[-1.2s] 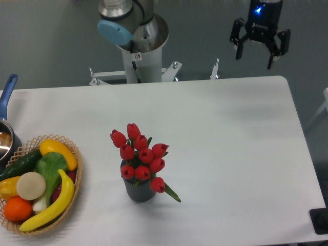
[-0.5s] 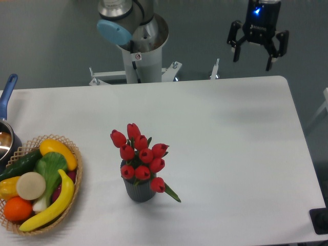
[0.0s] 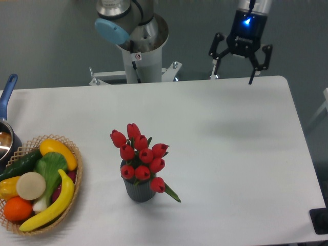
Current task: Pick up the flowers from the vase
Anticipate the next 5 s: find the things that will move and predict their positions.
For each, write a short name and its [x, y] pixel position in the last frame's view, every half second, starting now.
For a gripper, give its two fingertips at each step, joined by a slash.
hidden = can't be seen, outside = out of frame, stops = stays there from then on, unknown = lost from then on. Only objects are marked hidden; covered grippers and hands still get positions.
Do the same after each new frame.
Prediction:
gripper: [248, 83]/[216, 74] [215, 99]/[185, 86] [188, 115]/[161, 100] [177, 131]/[151, 112] [181, 144]/[155, 125] [171, 167]/[147, 145] [159, 173]/[137, 149] [151, 175]/[130, 151] [149, 177]/[130, 153] [142, 173]/[131, 160] [142, 172]/[132, 160]

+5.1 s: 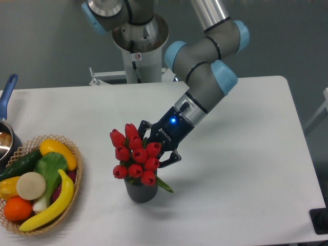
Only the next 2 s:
red tulip bouquet: [136, 158] [138, 148] [140, 136] [142, 122] [146, 107]
gripper: [143, 172]/[133, 160] [143, 166]/[132, 154] [142, 153]/[128, 140] [143, 142]/[128, 130] [149, 133]/[131, 120]

